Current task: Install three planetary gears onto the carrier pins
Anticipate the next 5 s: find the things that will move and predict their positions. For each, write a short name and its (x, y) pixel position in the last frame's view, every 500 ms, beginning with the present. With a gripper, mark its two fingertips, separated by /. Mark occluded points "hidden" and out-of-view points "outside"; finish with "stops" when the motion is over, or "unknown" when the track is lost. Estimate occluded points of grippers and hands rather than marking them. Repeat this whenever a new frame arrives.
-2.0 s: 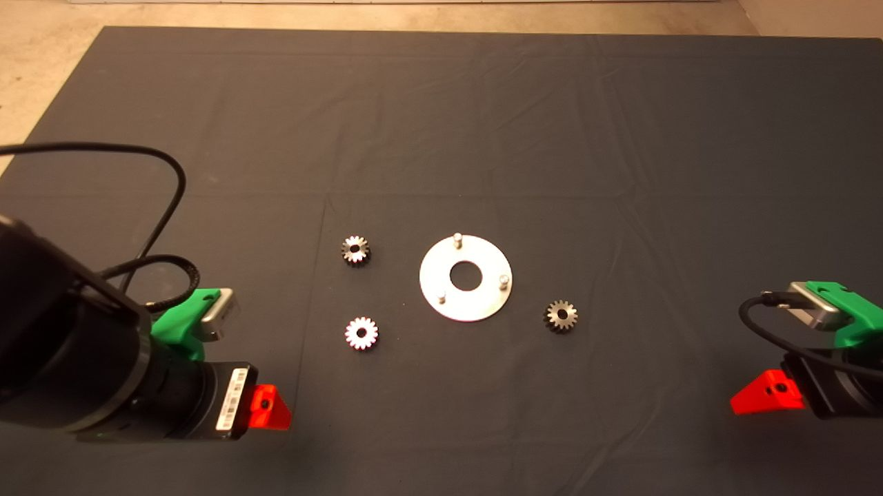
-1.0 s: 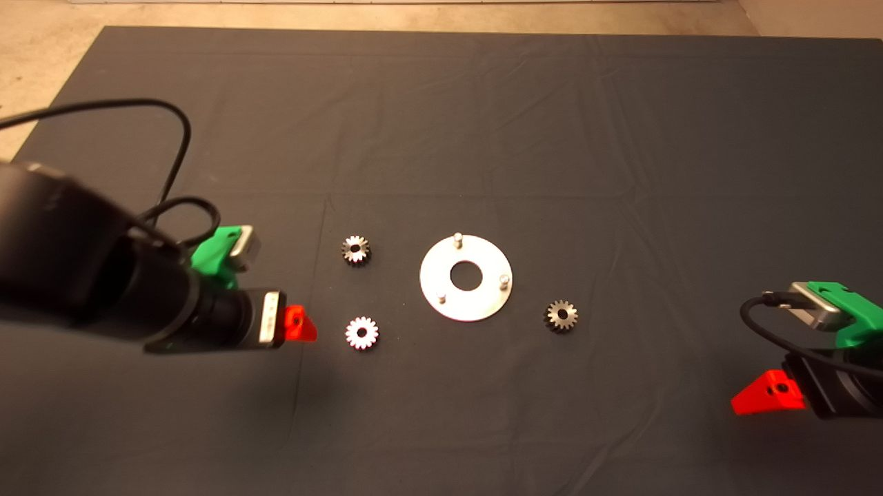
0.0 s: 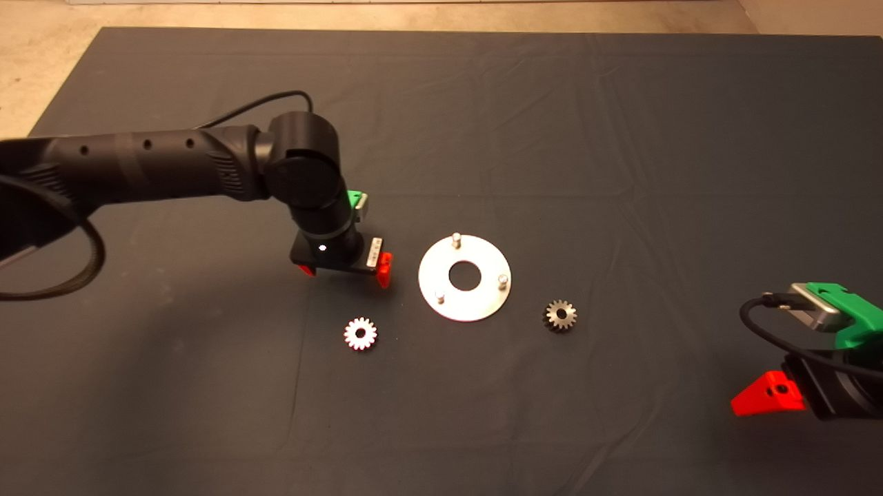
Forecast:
robot's left gripper: (313, 273)/(374, 277) (319, 267)/(378, 273) (325, 258)/(383, 265) (327, 241)/(385, 248) (336, 235)/(392, 243) (333, 240)/(390, 247) (334, 240)/(385, 246) (333, 239)/(381, 245) (332, 247)/(380, 252) stops

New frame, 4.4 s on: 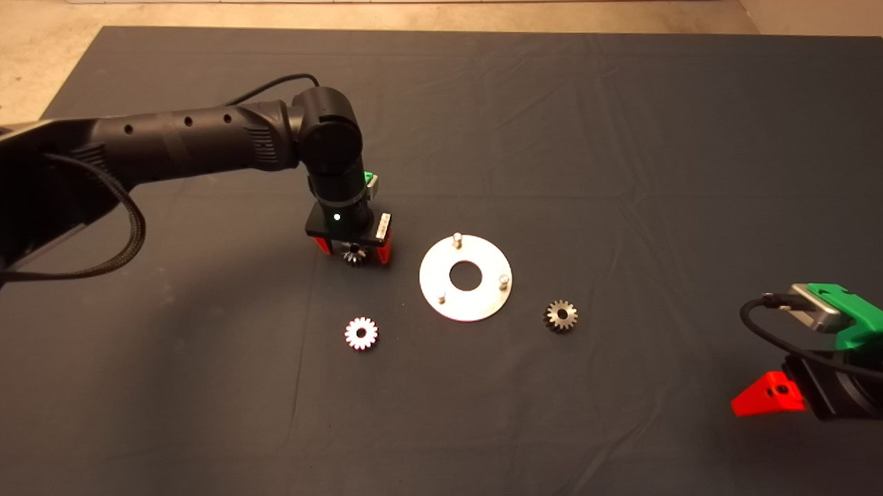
small steel gear: (356, 251) (356, 251) (356, 251) (356, 251) (355, 252) (355, 252) (363, 252) (404, 247) (428, 240) (436, 232) (441, 231)
robot's left gripper: (334, 249)/(379, 254) (336, 249)/(376, 253) (340, 249)/(373, 252) (344, 249)/(371, 251) (345, 249)/(366, 251) (346, 251)/(366, 253) (351, 255)/(371, 259) (404, 246)/(424, 253) (409, 231)/(428, 239) (430, 222)/(448, 231) (432, 222)/(451, 231)

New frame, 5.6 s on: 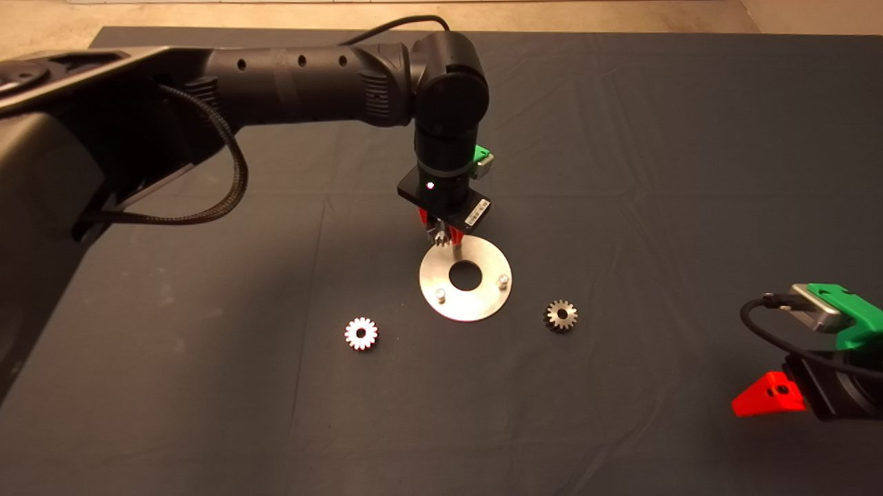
small steel gear: (441, 234) (445, 233) (449, 229) (453, 230) (456, 232) (459, 234) (459, 230) (458, 225) (460, 236) stops
robot's left gripper: (434, 224)/(452, 234) (439, 223)/(457, 233) (443, 220)/(461, 229) (442, 215)/(461, 222) (444, 224)/(464, 228) (449, 229)/(470, 232) (458, 230)/(479, 232) (450, 222)/(471, 223) (451, 231)/(471, 232) stops

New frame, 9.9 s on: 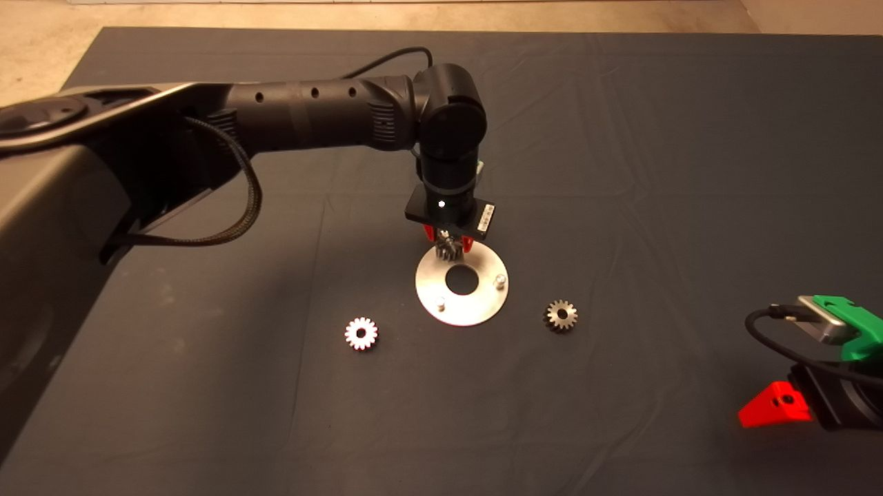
robot's left gripper: (439, 237)/(463, 242) (436, 224)/(466, 232) (379, 215)/(416, 223) (276, 264)/(320, 262) (294, 324)/(338, 324) (328, 323)/(371, 325) (346, 347)/(387, 347) (350, 344)/(390, 344) (352, 337)/(392, 338) (339, 331)/(382, 333) (342, 331)/(385, 333)

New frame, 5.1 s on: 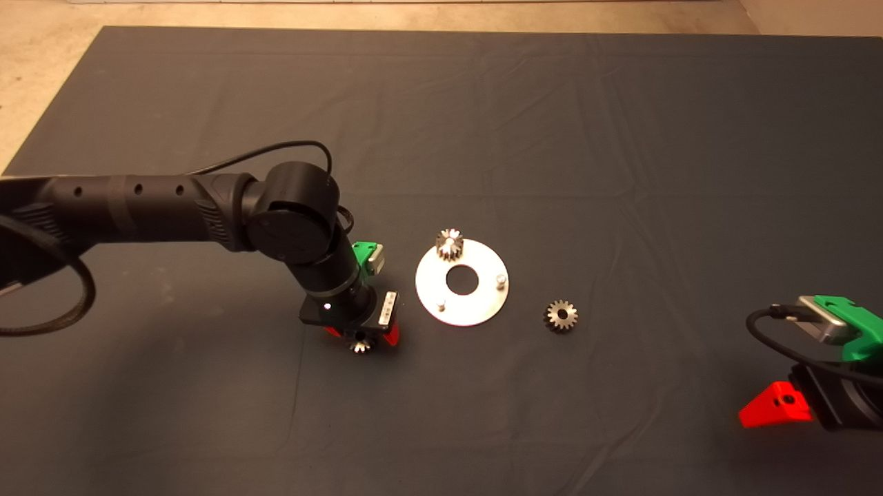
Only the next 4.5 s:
robot's left gripper: (346, 330)/(389, 333) (351, 325)/(393, 329) (341, 328)/(383, 333) (345, 331)/(382, 335) (348, 336)/(382, 340) (359, 333)/(387, 336) stops

